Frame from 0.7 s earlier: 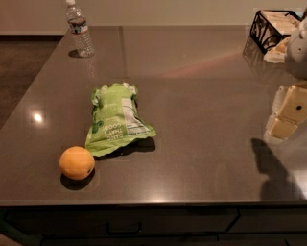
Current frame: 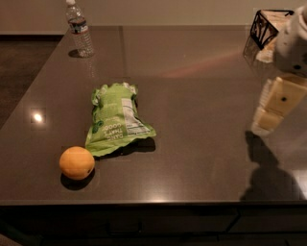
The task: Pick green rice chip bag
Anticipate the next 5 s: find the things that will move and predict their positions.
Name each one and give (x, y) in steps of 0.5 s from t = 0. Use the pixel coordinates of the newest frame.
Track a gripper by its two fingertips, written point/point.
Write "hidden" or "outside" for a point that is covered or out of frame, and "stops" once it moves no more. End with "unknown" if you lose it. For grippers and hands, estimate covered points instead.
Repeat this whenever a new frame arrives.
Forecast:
green rice chip bag: (118, 120) (118, 120) (118, 120) (118, 120) (118, 120) (118, 120) (120, 121) (120, 114) (128, 100) (139, 82) (146, 62)
robot gripper: (258, 133)/(258, 59) (213, 117)/(232, 53) (168, 104)/(201, 50) (126, 102)/(172, 63) (102, 107)/(154, 74) (92, 113)/(144, 84) (90, 117)/(137, 92) (97, 112)/(129, 94) (110, 94)/(133, 80) (123, 71)/(141, 59) (130, 50)/(147, 38)

